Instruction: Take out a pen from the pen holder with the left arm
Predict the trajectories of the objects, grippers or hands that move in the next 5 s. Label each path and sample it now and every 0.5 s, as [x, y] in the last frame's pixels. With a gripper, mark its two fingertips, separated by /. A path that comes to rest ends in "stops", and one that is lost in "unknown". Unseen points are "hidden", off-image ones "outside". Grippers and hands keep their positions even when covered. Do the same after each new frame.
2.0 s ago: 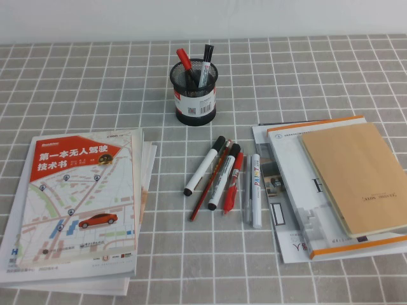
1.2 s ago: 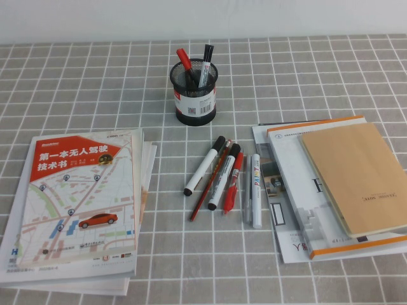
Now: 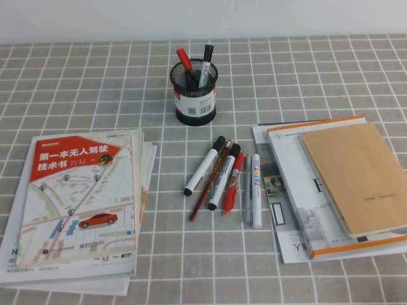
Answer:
black pen with red caps: [193, 79] [193, 79] [193, 79] [193, 79] [193, 79] [193, 79] [193, 79] [193, 79] [193, 79] [194, 78] [192, 64]
left gripper: outside outside outside [57, 97]/[76, 128] [127, 38]/[146, 54] [168, 14]/[182, 28] [182, 34]/[196, 46] [183, 45]/[196, 56] [183, 48]/[195, 58] [187, 49]/[193, 52] [186, 34]/[192, 38]

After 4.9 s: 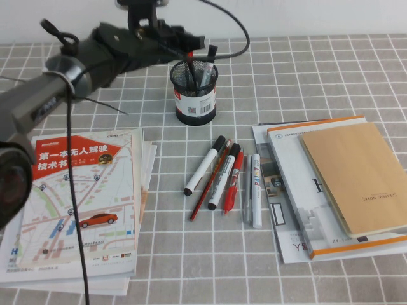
black pen with red caps: [193, 71] [188, 36] [153, 69] [153, 147] [168, 192] [171, 191] [182, 187] [202, 186] [227, 187] [225, 187] [224, 187]
white marker with black cap: [205, 78] [189, 77] [198, 76] stops
white marker with black cap: [204, 166] [204, 166] [204, 166] [204, 166] [204, 166] [205, 166] [209, 168] [222, 172] [238, 176] [235, 179] [235, 179]
red striped pencil: [211, 180] [211, 180] [211, 180] [211, 180] [211, 180] [211, 180] [213, 181] [222, 183] [235, 186] stops
white marker with black cap: [224, 177] [224, 177] [224, 177] [224, 177] [224, 177] [224, 177] [224, 177] [231, 179] [243, 182] stops
red gel pen: [233, 182] [233, 182] [233, 182] [233, 182] [233, 182] [233, 182] [233, 182] [240, 183] [250, 184] stops
slim gray pen: [248, 189] [248, 189] [248, 189] [248, 189] [248, 189] [248, 189] [248, 189] [252, 190] [258, 190] stops
white paint marker: [256, 191] [256, 191] [256, 191] [256, 191] [256, 191] [256, 191] [256, 191] [260, 191] [265, 191] stops
left gripper: [186, 42]/[193, 46] [182, 1]/[191, 4] [157, 23]/[167, 26] [164, 111]/[173, 114] [181, 162]/[190, 165] [184, 162]/[193, 166] [194, 159]/[202, 162] [209, 157]/[217, 160] [226, 157]/[234, 158] [220, 158]/[230, 159] [218, 158]/[230, 158]

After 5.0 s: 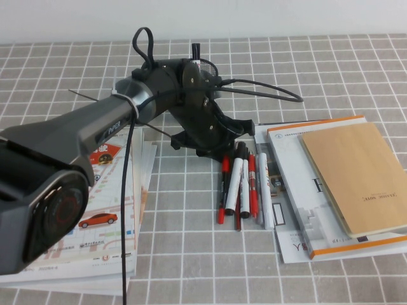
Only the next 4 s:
white marker with black cap: [235, 179] [228, 179] stops
left gripper: [218, 158]/[230, 158] [195, 123]/[211, 122] outside [69, 159]/[72, 212] [44, 196]/[45, 261] [26, 224]/[24, 297] outside outside outside

